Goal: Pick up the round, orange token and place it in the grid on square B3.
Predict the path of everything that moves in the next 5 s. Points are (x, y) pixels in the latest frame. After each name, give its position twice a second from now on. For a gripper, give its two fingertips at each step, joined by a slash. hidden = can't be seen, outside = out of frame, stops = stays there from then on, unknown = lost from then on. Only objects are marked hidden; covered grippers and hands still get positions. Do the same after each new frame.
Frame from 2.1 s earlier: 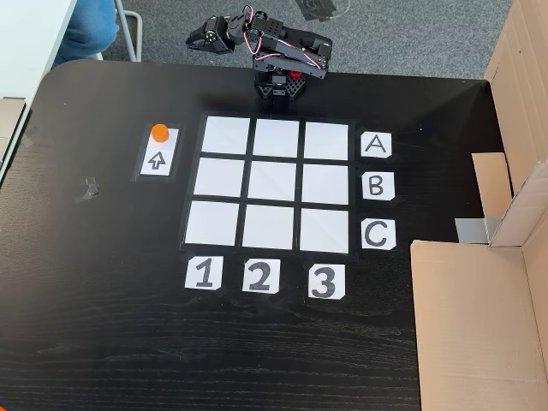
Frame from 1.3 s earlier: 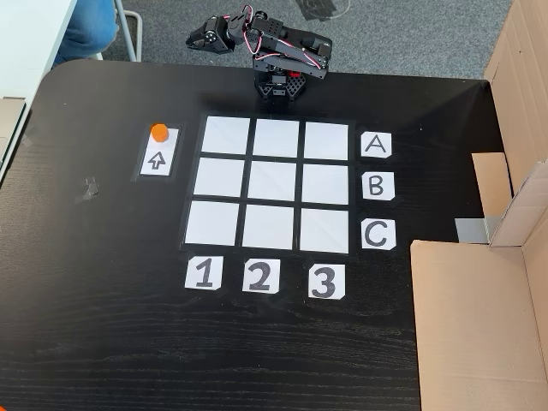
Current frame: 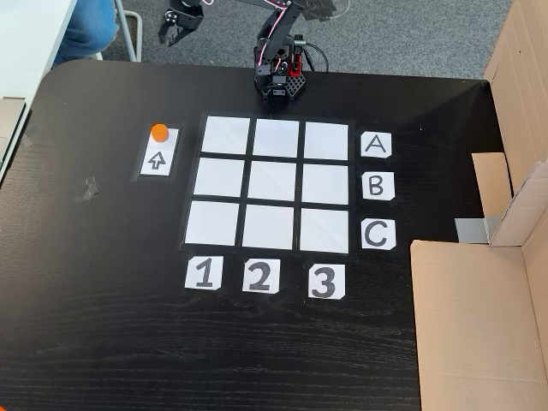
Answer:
round orange token: (159, 133) (159, 133) (159, 133) (159, 133) (159, 133) (159, 133) (159, 133) (159, 133) (159, 132) (159, 129) (150, 106)
gripper: (166, 44)/(164, 44) (163, 66)/(141, 67) (166, 89)/(143, 95) (170, 104)/(133, 120) (171, 116)/(133, 137) (171, 120)/(134, 144) (167, 120)/(135, 148) (167, 124)/(136, 152) (167, 130)/(160, 137) (164, 127)/(157, 133) (152, 106)/(145, 111)

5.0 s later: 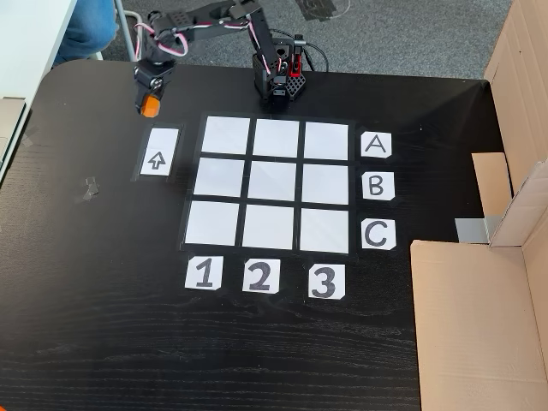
round orange token: (150, 106) (198, 106) (263, 114) (316, 136) (326, 162) (327, 170) (325, 173) (321, 177) stops
gripper: (152, 106)/(145, 111) (192, 108)/(190, 113) (265, 117)/(267, 120) (312, 141)/(316, 145) (323, 164)/(327, 170) (324, 167)/(327, 174) (322, 171)/(326, 178) (317, 170)/(327, 197) (326, 157)/(339, 180) (277, 114)/(276, 102) (191, 58)/(189, 49)

